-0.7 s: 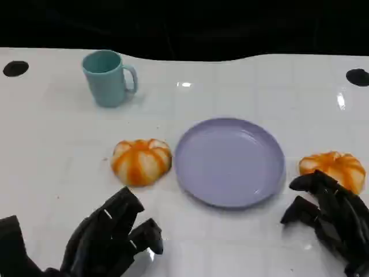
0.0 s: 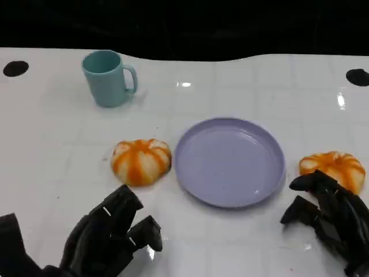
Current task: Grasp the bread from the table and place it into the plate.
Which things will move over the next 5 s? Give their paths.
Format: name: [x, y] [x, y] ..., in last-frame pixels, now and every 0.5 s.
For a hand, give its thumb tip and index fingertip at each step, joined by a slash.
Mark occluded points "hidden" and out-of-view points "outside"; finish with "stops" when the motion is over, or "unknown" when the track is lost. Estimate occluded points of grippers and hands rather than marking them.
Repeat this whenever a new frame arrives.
orange-striped bread roll: [141, 163] [141, 163] [141, 163] [141, 163] [141, 163] [141, 163] [141, 156] [141, 144] [141, 132] [162, 128] [198, 129]
left robot hand: [159, 249]/[141, 206] [171, 217]/[157, 174] [160, 204]/[161, 148] [141, 202]/[156, 136] [137, 197]/[153, 133] [144, 187]/[155, 135] [148, 175]/[156, 132] [148, 163]/[154, 123] [148, 150]/[152, 113] [167, 147]/[173, 111] [199, 150]/[210, 112]

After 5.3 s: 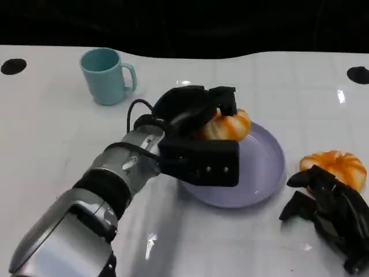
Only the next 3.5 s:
orange-striped bread roll: [219, 130] [228, 148] [236, 169] [239, 178] stops
left robot hand: [218, 151]/[232, 113] [224, 160]/[240, 129] [223, 153]/[238, 114] [227, 141]/[238, 98] [202, 122]/[206, 88] [184, 176]/[175, 128] [167, 225]/[155, 175] [158, 253]/[143, 207]

